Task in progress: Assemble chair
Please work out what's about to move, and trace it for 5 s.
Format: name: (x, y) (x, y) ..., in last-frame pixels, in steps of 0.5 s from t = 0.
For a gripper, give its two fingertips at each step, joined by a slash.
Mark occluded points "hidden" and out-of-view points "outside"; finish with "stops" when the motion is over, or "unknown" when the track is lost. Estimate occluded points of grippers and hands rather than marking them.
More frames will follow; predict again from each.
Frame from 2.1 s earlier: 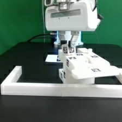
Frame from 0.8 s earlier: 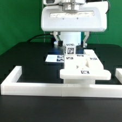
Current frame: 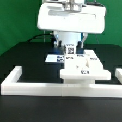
white chair assembly: (83, 68) (83, 68) (83, 68) (78, 68) (75, 68) stops
gripper: (59, 46)/(79, 47) (64, 46)/(74, 47) (65, 46)/(74, 47) (66, 47)/(74, 47) (67, 47)/(74, 47) (60, 41)/(75, 40) (57, 41)/(72, 40) (56, 40)/(76, 39) (55, 40)/(77, 40) (56, 41)/(77, 41) (61, 41)/(82, 39)

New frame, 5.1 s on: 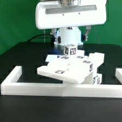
white chair assembly: (75, 68) (75, 68) (74, 69) (73, 69) (71, 69) (74, 69) (76, 69) (76, 69) (77, 69) (78, 68) (78, 68)
white cube nut: (70, 50) (70, 50) (69, 50) (67, 51) (66, 51) (68, 51) (70, 51) (71, 51) (72, 51) (73, 51) (73, 51)
gripper: (61, 42)/(82, 40) (57, 47)/(78, 46) (57, 49)/(75, 47) (61, 48)/(70, 48) (61, 48)/(70, 48) (66, 48)/(74, 49) (69, 47)/(75, 49) (73, 48)/(74, 50) (76, 48)/(74, 50) (78, 48)/(74, 50) (76, 47)/(74, 52)

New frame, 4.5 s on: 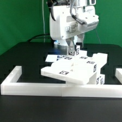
white chair assembly: (78, 68) (78, 68) (78, 68) (78, 68) (77, 68) (77, 68) (77, 69) (78, 69) (82, 69) (87, 69) (92, 70)
white cube nut: (73, 51) (73, 51) (73, 51) (73, 51) (73, 51) (72, 51) (72, 51) (74, 51) (77, 51) (82, 51) (87, 51)
gripper: (78, 48)/(74, 50) (76, 47)/(74, 52) (68, 48)/(77, 51) (63, 48)/(79, 50) (63, 49)/(79, 50) (67, 49)/(75, 50) (68, 49)/(74, 51) (70, 49)/(73, 51) (76, 49)/(75, 51) (80, 49)/(76, 51) (87, 49)/(82, 51)

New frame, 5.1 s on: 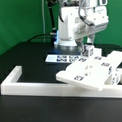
white chair assembly: (93, 70) (94, 72) (94, 73) (95, 72) (97, 70) (98, 68) stops
white cube nut: (87, 51) (87, 52) (88, 53) (89, 52) (90, 51) (91, 51) stops
gripper: (89, 49)/(84, 51) (91, 49)/(85, 51) (93, 48)/(84, 52) (97, 48)/(88, 52) (101, 48)/(94, 53) (103, 50)/(96, 55) (104, 51)/(97, 57) (108, 43)/(103, 48) (110, 35)/(105, 39) (108, 36)/(107, 40) (107, 37)/(115, 40)

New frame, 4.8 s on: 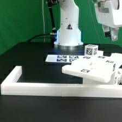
gripper: (108, 37)/(114, 40) (105, 38)/(116, 39) (98, 39)/(116, 38) (92, 41)/(111, 39) (92, 45)/(108, 43) (89, 51)/(104, 50) (86, 51)/(102, 50) (85, 54)/(102, 52) (87, 57)/(103, 56) (87, 63)/(102, 63) (91, 63)/(100, 63)

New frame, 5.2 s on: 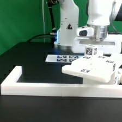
white cube nut: hidden hidden (96, 46) (95, 36) (96, 37) (99, 39) (107, 40) (108, 43) (109, 44) (110, 44) (110, 44)
gripper: (92, 63)/(98, 63) (90, 61)/(97, 61) (90, 45)/(97, 45) (89, 36)/(96, 36) (90, 34)/(99, 34) (92, 38)/(101, 38) (99, 36)/(108, 37) (100, 41)/(110, 42) (102, 40)/(112, 41) (102, 41)/(112, 41) (106, 43)/(116, 44)

